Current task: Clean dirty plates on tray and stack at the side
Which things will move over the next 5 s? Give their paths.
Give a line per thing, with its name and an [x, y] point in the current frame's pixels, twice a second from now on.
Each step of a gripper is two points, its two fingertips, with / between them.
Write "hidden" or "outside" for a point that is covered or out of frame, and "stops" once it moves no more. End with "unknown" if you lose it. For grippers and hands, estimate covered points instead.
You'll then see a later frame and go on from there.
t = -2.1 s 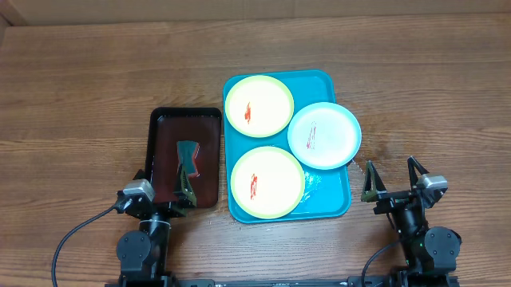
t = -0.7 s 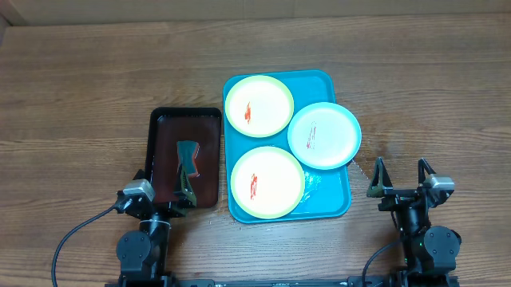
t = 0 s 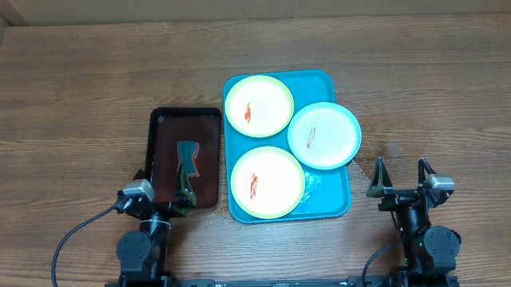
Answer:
left gripper: [141, 169]/[183, 166] [142, 168]/[184, 165] [144, 163]/[186, 162] [155, 155]/[185, 144] [184, 142]/[186, 114] [187, 135]/[186, 108] [185, 132]/[183, 104] [184, 129]/[181, 101] [188, 133]/[186, 106] [175, 151]/[192, 143] [184, 161]/[196, 160]
right gripper: [378, 157]/[422, 158] [378, 157]/[421, 157] [376, 157]/[419, 155] [374, 158]/[402, 141] [352, 157]/[349, 133] [314, 163]/[312, 149] [303, 173]/[304, 159] [301, 175]/[303, 166] stops

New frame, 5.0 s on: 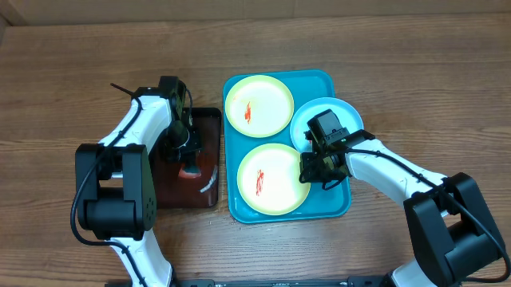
green and red sponge: [189, 162] [191, 154] [189, 155] [191, 152] [202, 139] [224, 149] [246, 159] [263, 167] [262, 175] [257, 179] [268, 187]
left gripper: [184, 162]/[196, 161] [185, 154]/[196, 152] [184, 155]/[195, 154] [186, 152]/[198, 151] [196, 140]/[207, 138] [218, 150]/[229, 149] [240, 160]/[251, 160] [256, 167]/[268, 168] [255, 174]/[267, 176] [251, 178]/[263, 180] [262, 186]/[274, 187]

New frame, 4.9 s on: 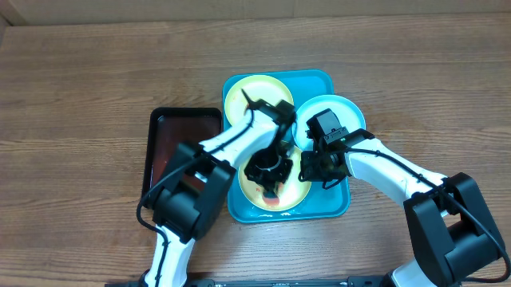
green and red sponge: [271, 188] [257, 181] [252, 167] [259, 168] [267, 156] [261, 157] [258, 169] [270, 181] [252, 169] [262, 171] [266, 177]
left gripper: [265, 187]/[277, 187] [251, 180]/[263, 182] [246, 166]/[258, 169] [252, 167]/[264, 169] [261, 156]/[273, 158] [255, 157]/[267, 159] [252, 169]/[264, 171] [263, 181]/[275, 182] [246, 169]/[258, 170] [256, 171]/[268, 172] [259, 177]/[271, 178]

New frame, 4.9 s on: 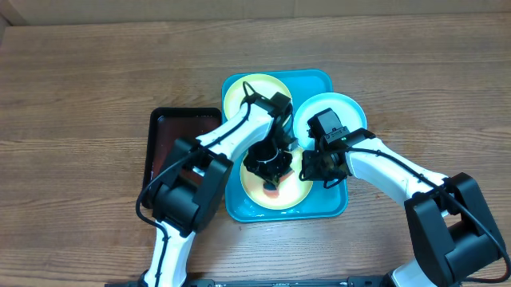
green and red sponge: [272, 178] [239, 175] [206, 172] [192, 168] [192, 168] [195, 169] [243, 159] [264, 167] [260, 172] [262, 160] [285, 181]
left gripper: [266, 178]/[278, 179] [233, 174]/[244, 174] [199, 171]/[211, 170] [185, 167]/[196, 166] [185, 168]/[196, 167] [188, 170]/[200, 167] [237, 161]/[249, 158] [258, 169]/[269, 167] [254, 172]/[266, 171] [256, 161]/[268, 160] [279, 180]/[291, 178]

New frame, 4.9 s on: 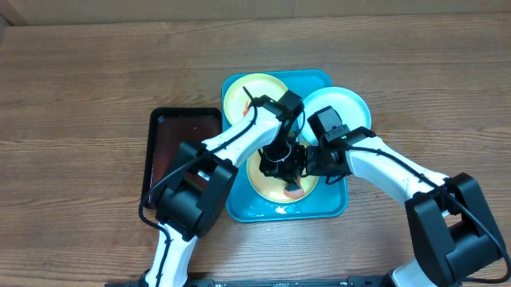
yellow plate: [283, 167] [283, 167] [283, 167] [284, 167] [281, 165] [243, 150] [205, 136] [195, 133] [191, 136] [188, 141] [189, 140]
green and red sponge: [289, 180] [270, 183] [234, 175] [197, 167] [182, 174] [182, 173] [182, 173] hidden hidden hidden hidden
left gripper: [283, 180]/[295, 177] [263, 182]/[275, 181] [227, 175]/[238, 173] [191, 167]/[202, 165] [171, 163]/[185, 156] [164, 138]/[166, 120] [158, 113]/[148, 84] [157, 108]/[145, 77] stops
right gripper: [306, 164]/[309, 160] [306, 164]/[309, 160] [306, 164]/[309, 160] [306, 164]/[310, 160] [302, 159]/[305, 155] [262, 146]/[265, 145] [222, 134]/[226, 136] [210, 137]/[214, 136] [203, 144]/[207, 140] [197, 148]/[201, 144] [197, 147]/[202, 143]

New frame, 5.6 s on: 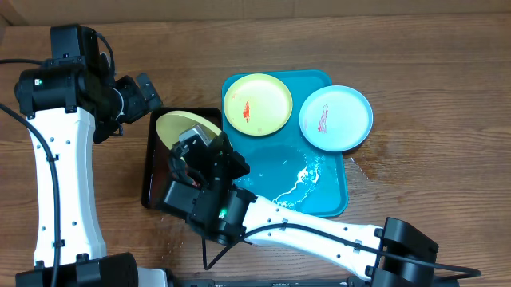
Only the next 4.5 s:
yellow plate: [190, 139] [310, 90] [387, 83] [402, 138] [391, 140] stops
light blue plate: [336, 118] [336, 118] [335, 118] [333, 118] [333, 118] [333, 118] [334, 122] [319, 141] [280, 174] [279, 175]
left gripper: [158, 108]/[145, 77] [158, 108]/[145, 77] [158, 108]/[145, 77] [158, 108]/[145, 77] [158, 108]/[145, 77] [158, 108]/[145, 77] [158, 108]/[145, 77] [158, 107]/[145, 76] [161, 106]/[148, 76] [172, 116]/[162, 84]
right gripper: [198, 146]/[203, 142] [331, 101]/[336, 101] [414, 95]/[419, 98] [424, 147]/[427, 151] [397, 147]/[401, 154] [364, 109]/[368, 114] [364, 116]/[368, 120] [348, 136]/[352, 140] [309, 166]/[312, 165] [315, 161]/[316, 143]

